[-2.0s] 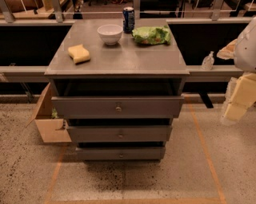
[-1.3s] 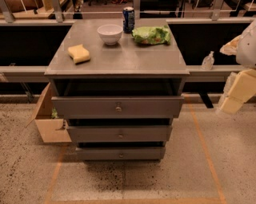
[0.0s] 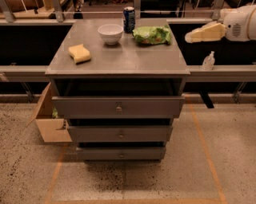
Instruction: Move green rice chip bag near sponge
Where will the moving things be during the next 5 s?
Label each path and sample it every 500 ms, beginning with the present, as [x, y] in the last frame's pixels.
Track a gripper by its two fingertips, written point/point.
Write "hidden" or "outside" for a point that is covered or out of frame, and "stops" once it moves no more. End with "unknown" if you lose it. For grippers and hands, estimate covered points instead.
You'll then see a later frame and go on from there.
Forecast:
green rice chip bag: [152, 35] [152, 35] [152, 35] [152, 35] [152, 35] [152, 35] [152, 35] [151, 35] [151, 35] [150, 35] [143, 35]
robot gripper: [187, 38]/[200, 29] [175, 28]/[177, 23] [175, 23]/[173, 20] [168, 34]/[170, 29] [163, 38]/[168, 32] [159, 39]/[164, 33] [155, 38]/[161, 31] [153, 38]/[159, 32] [153, 39]/[158, 33] [152, 40]/[157, 34] [154, 40]/[156, 36]

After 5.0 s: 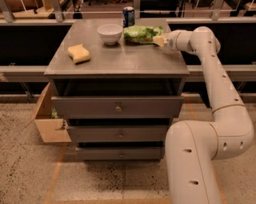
green rice chip bag: [143, 35] [141, 35] [141, 35] [145, 33] [148, 33] [145, 37] [142, 37] [141, 38] [135, 43] [125, 48] [118, 50]
robot gripper: [154, 40]/[156, 36] [153, 40]/[155, 37] [155, 39]/[156, 36] [160, 35]/[162, 32] [164, 31]/[165, 28] [163, 30]/[163, 27] [160, 31]/[161, 29] [159, 30]/[159, 27] [153, 33]/[153, 30] [144, 40]/[145, 37] [137, 44]/[138, 42]

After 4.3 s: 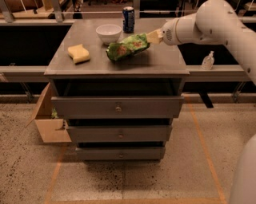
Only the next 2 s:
green rice chip bag: [128, 47] [121, 49] [113, 51] [108, 52] [106, 53]
robot gripper: [146, 38]/[147, 35] [140, 43]/[140, 40] [133, 48]/[133, 45] [126, 51]/[128, 47] [120, 52]/[125, 46]

